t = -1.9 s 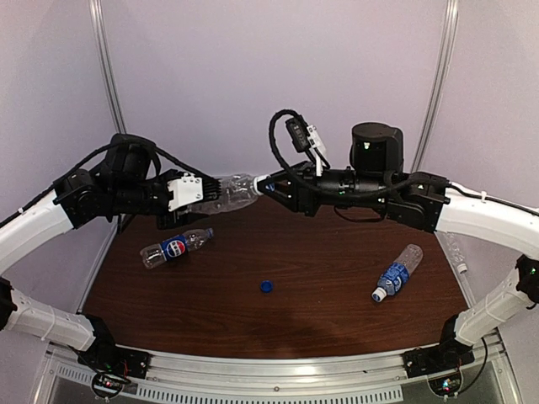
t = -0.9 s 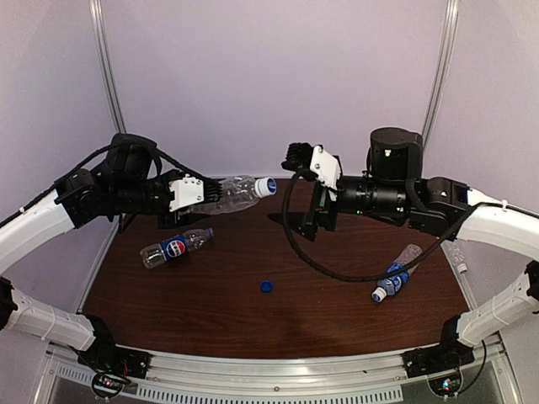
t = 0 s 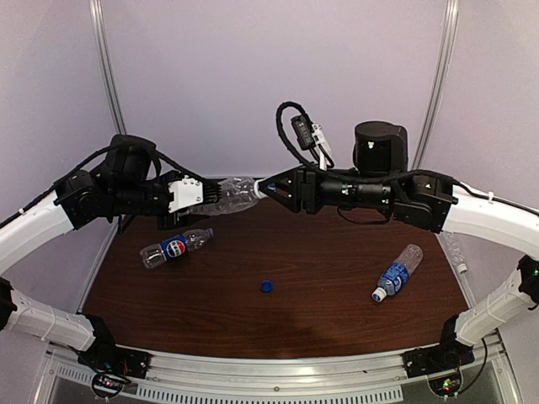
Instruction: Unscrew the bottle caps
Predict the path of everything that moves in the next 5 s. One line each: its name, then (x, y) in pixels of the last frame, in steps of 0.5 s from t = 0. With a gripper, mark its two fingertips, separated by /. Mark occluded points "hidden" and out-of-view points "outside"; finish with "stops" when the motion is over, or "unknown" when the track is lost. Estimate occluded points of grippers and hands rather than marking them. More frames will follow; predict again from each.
white bottle cap with blue top: (265, 188) (264, 187) (267, 194) (266, 194) (266, 193) (265, 193) (264, 193) (263, 198) (263, 199) (264, 194) (264, 194)
robot's right gripper: (261, 185)/(272, 181) (260, 184)/(267, 181) (263, 196)/(267, 184) (272, 222)/(269, 183) (269, 179)/(291, 155) (257, 186)/(273, 188) (260, 192)/(267, 193) (261, 196)/(265, 184) (264, 220)/(261, 188) (262, 196)/(288, 152) (257, 184)/(274, 184)

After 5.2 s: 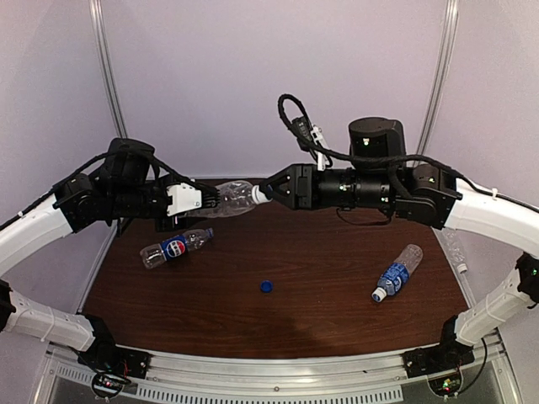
white bottle cap with blue top: (264, 194) (265, 197) (267, 199) (269, 203) (272, 206) (271, 202) (269, 197) stops
robot's right gripper: (261, 186)/(271, 186) (257, 196)/(264, 197) (260, 206)/(265, 197) (266, 214)/(264, 198) (277, 220)/(274, 206) (275, 229)/(268, 184) (270, 148)/(299, 123) (267, 172)/(287, 179) (265, 189)/(280, 194) (267, 196)/(274, 199) (265, 199)/(272, 198)

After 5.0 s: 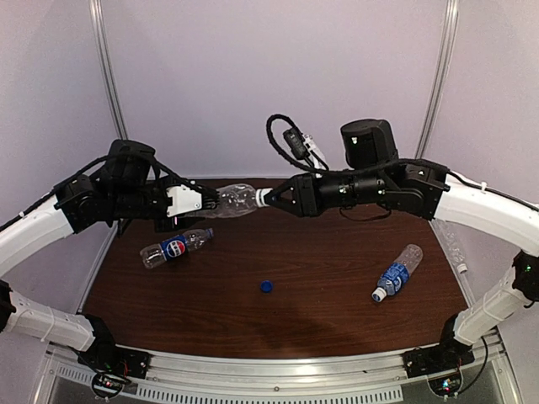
clear unlabeled plastic bottle: (221, 202) (222, 203) (221, 202) (221, 201) (223, 200) (223, 204) (222, 208) (221, 212) (205, 245) (191, 273) (187, 278)
white bottle cap with blue top: (267, 197) (268, 199) (267, 198) (266, 196) (286, 181) (303, 201) (318, 232) (333, 264) stops
robot's left gripper: (202, 196)/(203, 218) (203, 194)/(204, 216) (202, 196)/(203, 218) (202, 194)/(203, 217) (202, 194)/(203, 217) (202, 195)/(203, 217) (202, 197)/(203, 219) (200, 205)/(201, 226) (184, 262)/(187, 279) (168, 281)/(172, 299) (165, 274)/(173, 303)
robot's right gripper: (266, 200)/(272, 198) (271, 203)/(271, 188) (272, 205)/(268, 193) (270, 203)/(267, 191) (288, 193)/(288, 179) (322, 177)/(330, 172) (331, 265)/(338, 260) (330, 270)/(340, 264) (321, 267)/(346, 250) (322, 230)/(352, 215) (330, 229)/(360, 214)

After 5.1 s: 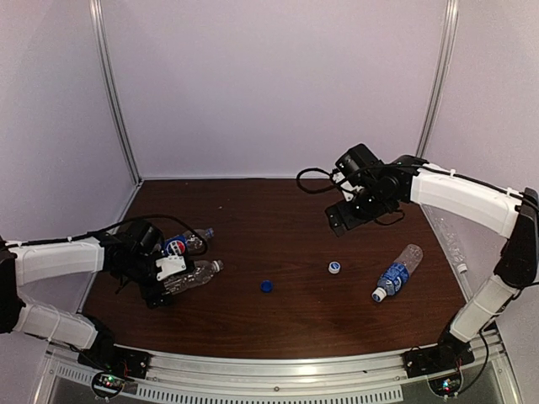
blue-labeled bottle with white cap: (398, 272) (398, 272) (398, 272) (373, 246) (342, 216) (308, 193) (262, 205) (259, 219) (255, 217) (242, 193) (234, 169)
robot's left gripper: (165, 273)/(173, 303) (171, 255)/(176, 288) (178, 227)/(183, 263) (178, 228)/(183, 264) (181, 201)/(186, 241) (248, 176)/(238, 219) (251, 175)/(236, 206) (246, 176)/(232, 202) (242, 186)/(233, 201) (208, 172)/(209, 193) (214, 180)/(218, 200)
robot's right gripper: (332, 226)/(363, 212) (399, 232)/(432, 234) (394, 256)/(422, 269) (383, 268)/(406, 279) (377, 241)/(392, 248) (301, 192)/(312, 197) (258, 208)/(270, 209) (248, 219)/(260, 218) (242, 216)/(266, 211) (293, 135)/(314, 136) (271, 157)/(291, 158)

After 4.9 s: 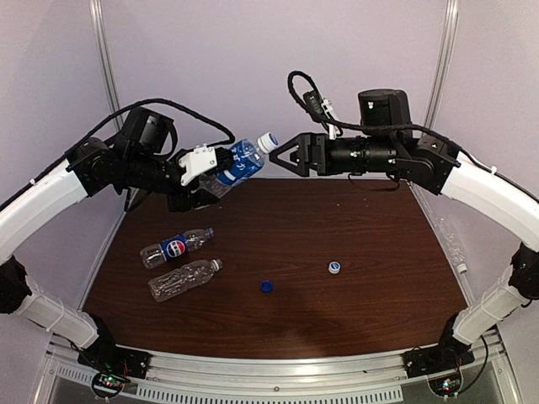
blue-labeled bottle with white cap: (234, 169) (234, 169) (233, 170) (235, 172) (237, 185) (238, 193) (239, 189) (239, 186) stops
robot's left gripper: (214, 180)/(218, 200) (215, 180)/(218, 201) (215, 181)/(218, 201) (215, 182)/(219, 203) (218, 192)/(219, 213) (221, 205)/(220, 226) (221, 202)/(221, 223) (220, 197)/(221, 217) stops
robot's right gripper: (271, 156)/(291, 157) (269, 145)/(285, 146) (263, 146)/(273, 147) (267, 146)/(272, 146) (269, 164)/(273, 158) (275, 186)/(275, 173) (272, 180)/(289, 151) (288, 160)/(311, 166) (282, 156)/(298, 163) (276, 159)/(285, 163) (275, 160)/(280, 162)

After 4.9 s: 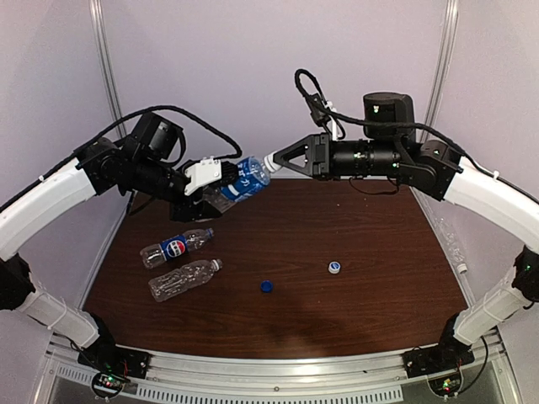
blue-labeled bottle with white cap: (237, 183) (238, 192) (239, 205) (242, 194) (242, 193) (242, 193) (241, 192) (241, 198) (241, 204) (239, 202) (234, 197)
robot's left gripper: (219, 195)/(221, 215) (222, 202)/(221, 222) (221, 212)/(218, 232) (223, 206)/(222, 227) (223, 205)/(222, 225) (223, 205)/(222, 225) (223, 205)/(222, 225) (222, 208)/(221, 228) (223, 219)/(220, 239) (218, 214)/(218, 233) (210, 209)/(211, 228)
robot's right gripper: (275, 160)/(280, 161) (277, 177)/(281, 170) (280, 202)/(278, 180) (283, 190)/(300, 141) (274, 169)/(299, 163) (274, 169)/(289, 169) (276, 168)/(283, 168) (277, 187)/(281, 177) (282, 210)/(283, 189) (294, 218)/(305, 166) (287, 197)/(308, 162)

